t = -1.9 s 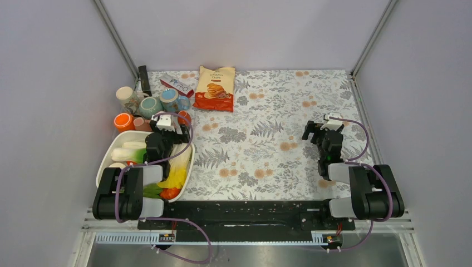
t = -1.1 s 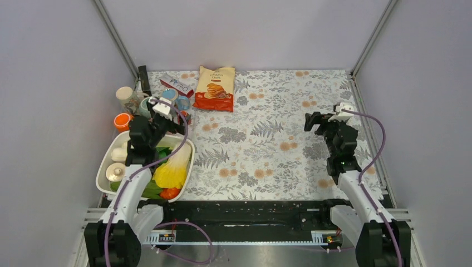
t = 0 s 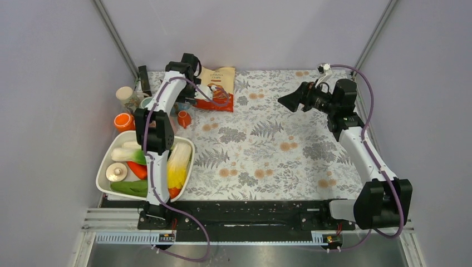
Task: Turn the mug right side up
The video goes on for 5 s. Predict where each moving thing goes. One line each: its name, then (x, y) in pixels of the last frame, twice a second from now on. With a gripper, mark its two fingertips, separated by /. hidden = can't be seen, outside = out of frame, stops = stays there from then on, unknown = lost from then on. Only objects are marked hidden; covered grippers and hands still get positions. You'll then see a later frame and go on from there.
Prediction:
blue mug with yellow inside: (173, 101) (173, 101) (173, 101) (181, 100) (187, 94) (213, 99) (231, 106) (258, 106) (316, 86) (331, 94) (335, 95)
robot's left gripper: (180, 89)/(177, 102) (187, 98)/(185, 106) (184, 103)/(184, 105) (190, 93)/(190, 96) (195, 82)/(196, 85) (217, 86)/(219, 88) (235, 91)/(237, 92) (226, 78)/(238, 83) (196, 84)/(213, 89) (193, 93)/(209, 99) (190, 94)/(205, 103)
robot's right gripper: (278, 99)/(290, 96) (278, 100)/(290, 98) (277, 102)/(290, 101) (277, 101)/(290, 99) (267, 103)/(280, 101) (241, 105)/(252, 105) (230, 102)/(236, 104) (243, 105)/(244, 105) (313, 77)/(315, 78) (326, 93)/(329, 94) (317, 86)/(334, 88)

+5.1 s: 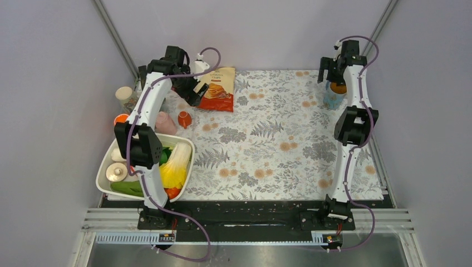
small red-orange cup: (184, 119) (184, 119) (184, 119) (187, 118) (188, 120) (187, 122) (183, 120) (212, 117) hidden hidden hidden
robot's left gripper: (186, 92)/(199, 105) (180, 104)/(185, 119) (170, 102)/(187, 111) (173, 108)/(191, 112) (178, 114)/(195, 117) (181, 121)/(196, 124) (189, 122)/(190, 122) (209, 120)/(209, 121) (238, 129)/(237, 131) (244, 127)/(243, 128) (246, 127)/(245, 128)
robot's right gripper: (318, 82)/(336, 84) (314, 74)/(334, 75) (306, 96)/(326, 98) (305, 100)/(324, 102) (304, 105)/(324, 107) (305, 105)/(324, 107) (305, 105)/(324, 107) (293, 96)/(312, 98) (259, 102)/(275, 100) (250, 116)/(260, 114) (253, 123)/(254, 123)

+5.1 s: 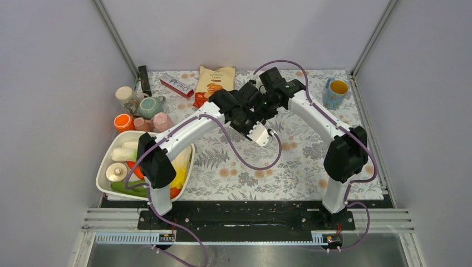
small red-orange cup: hidden (288, 98) (302, 88) (311, 94) (308, 98) stops
tall light pink mug: (165, 124) (165, 124) (165, 124) (165, 124) (165, 124) (165, 124) (167, 124) (173, 125) (181, 125) stops
robot's left gripper: (250, 121)/(244, 128) (245, 101)/(241, 123) (192, 105)/(206, 118) (158, 108)/(176, 116) (156, 104)/(175, 112) (151, 100)/(170, 108) (156, 112)/(174, 115) (172, 118)/(186, 119) (162, 100)/(176, 106) (167, 114)/(169, 126) (172, 113)/(172, 123)
robot's right gripper: (256, 121)/(258, 121) (293, 102)/(294, 102) (305, 94)/(307, 94) (316, 96)/(317, 96) (310, 101)/(316, 104) (303, 96)/(319, 103) (294, 83)/(313, 88) (292, 86)/(311, 91) (291, 90)/(311, 94) (290, 98)/(310, 101) (292, 103)/(312, 105)

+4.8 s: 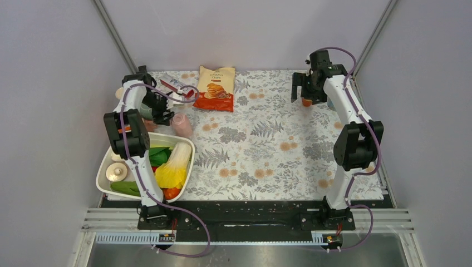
tall light pink mug: (181, 125) (182, 124) (179, 121) (177, 118) (180, 113) (183, 116) (187, 118) (188, 118) (191, 119) (199, 116) (245, 104)
robot's left gripper: (171, 113)/(170, 125) (172, 118)/(172, 122) (169, 122)/(169, 122) (165, 118)/(165, 119) (168, 118)/(168, 118) (172, 122)/(172, 122) (178, 124)/(178, 124) (179, 125)/(179, 125) (183, 126)/(183, 126) (184, 125)/(185, 125) (171, 101)/(185, 102)
robot's right gripper: (292, 101)/(312, 103) (292, 105)/(312, 107) (292, 105)/(312, 107) (292, 105)/(312, 107) (271, 106)/(290, 105) (196, 116)/(210, 109) (191, 117)/(204, 114) (188, 117)/(201, 114) (192, 123)/(204, 120) (204, 117)/(205, 117) (257, 94)/(258, 94)

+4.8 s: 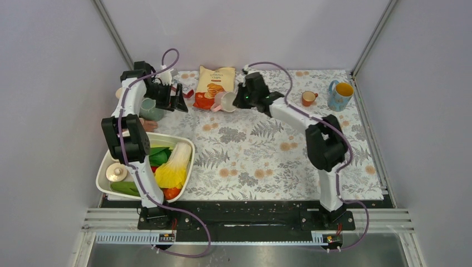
tall light pink mug: (225, 102) (284, 110) (320, 116) stops
round green mug: (151, 110) (151, 110) (151, 110) (151, 110) (151, 110) (151, 110) (151, 110) (154, 111) (159, 113) (166, 107) (185, 99)
robot's left gripper: (175, 110)/(188, 110) (167, 104)/(183, 106) (166, 108)/(182, 110) (161, 111)/(177, 115) (154, 89)/(167, 100) (157, 96)/(166, 108) (160, 101)/(164, 106) (163, 102)/(166, 107) (170, 104)/(172, 106) (175, 96)/(178, 97) (192, 85)/(194, 86)
robot's right gripper: (235, 103)/(235, 103) (303, 107)/(304, 107) (331, 121)/(332, 122) (327, 113)/(337, 117) (326, 102)/(346, 108) (315, 107)/(336, 111) (312, 109)/(333, 113) (311, 109)/(332, 112) (310, 108)/(331, 110) (277, 102)/(295, 101) (212, 106)/(224, 108)

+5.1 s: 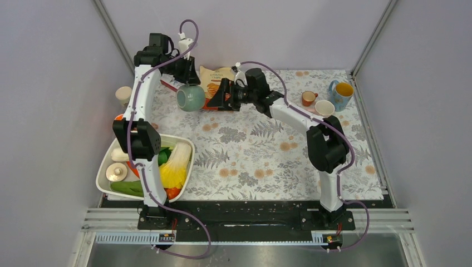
round green mug: (191, 97) (202, 98) (219, 102) (274, 101) (283, 105) stops
small dusty rose mug: (147, 127) (147, 127) (147, 127) (147, 127) (147, 127) (147, 127) (147, 127) (147, 127) hidden hidden (159, 114)
robot's left gripper: (197, 81)/(200, 82) (208, 79)/(210, 80) (202, 72)/(213, 75) (165, 80)/(183, 89) (146, 98)/(163, 109) (146, 109)/(154, 124) (151, 113)/(150, 125) (154, 118)/(153, 128) (153, 123)/(153, 128) (155, 118)/(155, 120) (167, 106)/(168, 108)
robot's right gripper: (208, 105)/(219, 108) (201, 91)/(205, 94) (211, 99)/(212, 99) (267, 100)/(269, 99) (274, 108)/(276, 108) (269, 105)/(285, 102) (269, 99)/(287, 96) (270, 107)/(288, 104) (270, 105)/(288, 102) (270, 104)/(288, 102) (259, 104)/(277, 102)

